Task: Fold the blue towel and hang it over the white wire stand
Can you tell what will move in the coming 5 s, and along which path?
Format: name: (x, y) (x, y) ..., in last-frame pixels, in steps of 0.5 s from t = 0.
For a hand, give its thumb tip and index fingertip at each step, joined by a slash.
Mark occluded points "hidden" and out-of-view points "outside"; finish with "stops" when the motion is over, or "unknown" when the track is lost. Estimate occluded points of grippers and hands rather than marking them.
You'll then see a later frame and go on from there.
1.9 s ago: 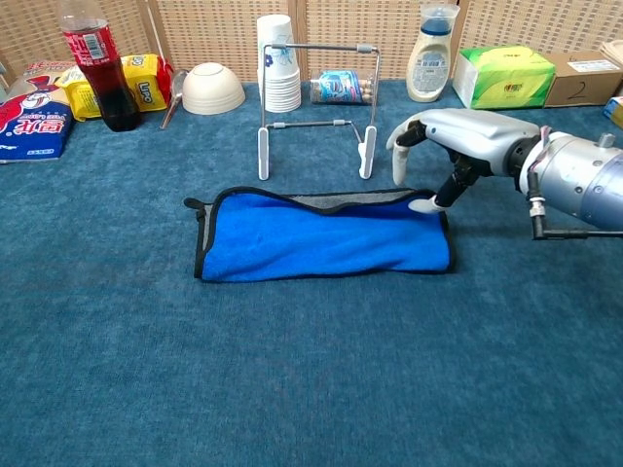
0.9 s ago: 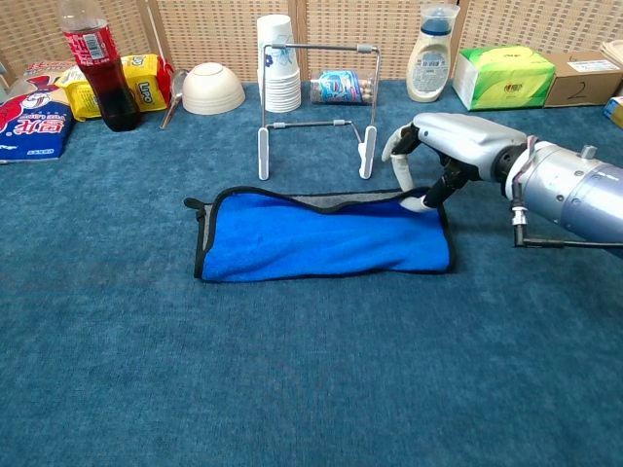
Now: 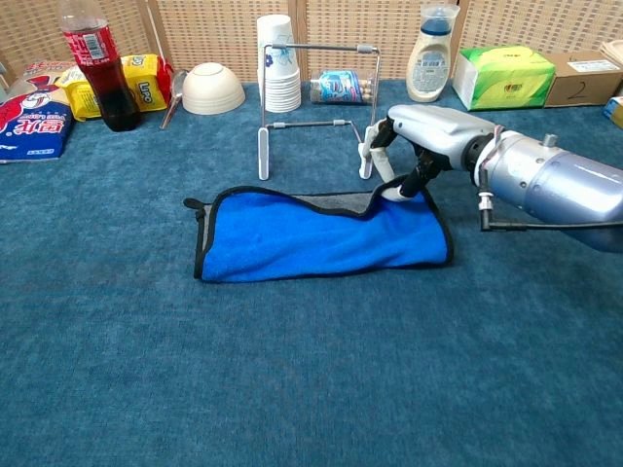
white wire stand: (318, 111) (332, 111) stops
left robot hand: outside outside outside outside outside (3, 202)/(56, 158) (79, 221)/(135, 182) (154, 228)/(202, 198) (185, 238)/(229, 211) (178, 248)/(224, 223) (160, 253)/(208, 226)
right robot hand: (384, 194)/(391, 183) (396, 184)/(400, 171) (402, 200)/(378, 164) (431, 190)/(402, 146) (502, 175)/(466, 123) (565, 171)/(524, 114) (591, 168)/(549, 109) (618, 166)/(578, 106) (621, 164)/(594, 103) (621, 163)/(597, 102) (621, 161)/(601, 99)

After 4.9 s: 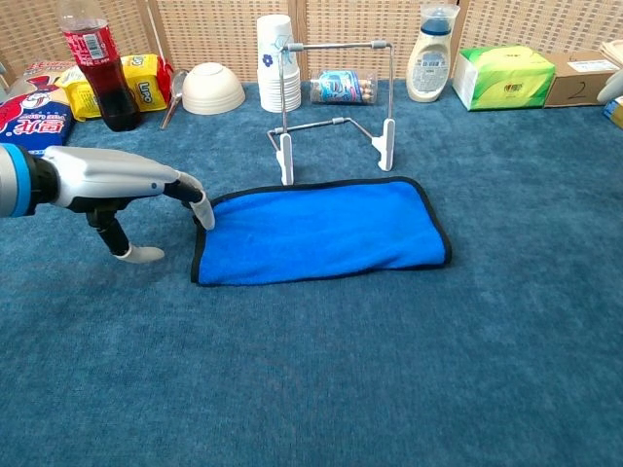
white wire stand: (335, 111) (335, 111) (335, 111) (335, 111) (335, 111) (335, 111) (335, 111) (328, 111) (322, 111) stops
left robot hand: (162, 254)/(209, 228) (156, 249)/(205, 222) (176, 214)/(224, 183) (224, 176)/(274, 145) (262, 157)/(313, 130) (261, 166)/(308, 144) (258, 173)/(303, 156) (245, 171)/(290, 155) (233, 168)/(278, 151) (242, 170)/(293, 145) (229, 167)/(282, 131)

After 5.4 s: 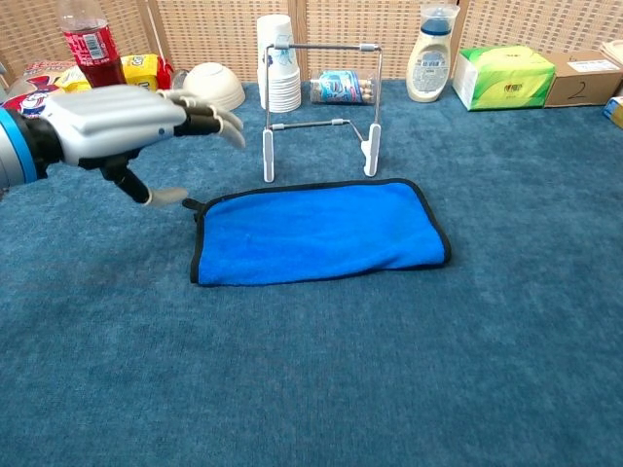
blue towel with black trim: (319, 233) (319, 233) (319, 233) (319, 233) (319, 233) (319, 233) (320, 232) (317, 216) (273, 138) (309, 93) (294, 85)
left robot hand: (185, 193)/(242, 147) (190, 225)/(244, 183) (182, 236)/(235, 195) (180, 246)/(234, 206) (192, 246)/(246, 206) (207, 244)/(261, 204) (218, 235)/(238, 219) (223, 181)/(241, 163) outside outside outside

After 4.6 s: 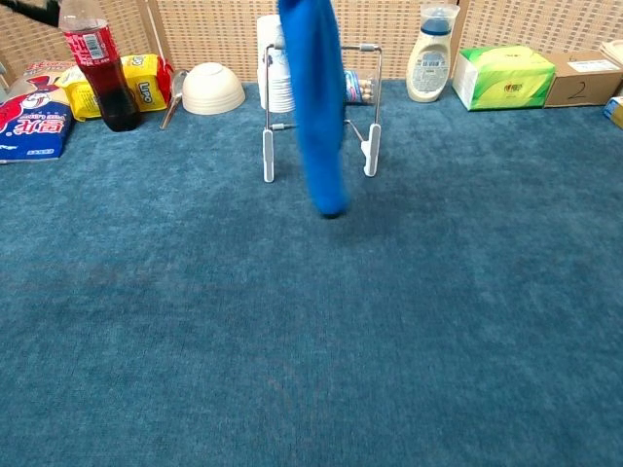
blue towel with black trim: (315, 88) (291, 85) (281, 83) (294, 81) (307, 77) (314, 72) (317, 65) (320, 67) (318, 77) (319, 98) (318, 97)

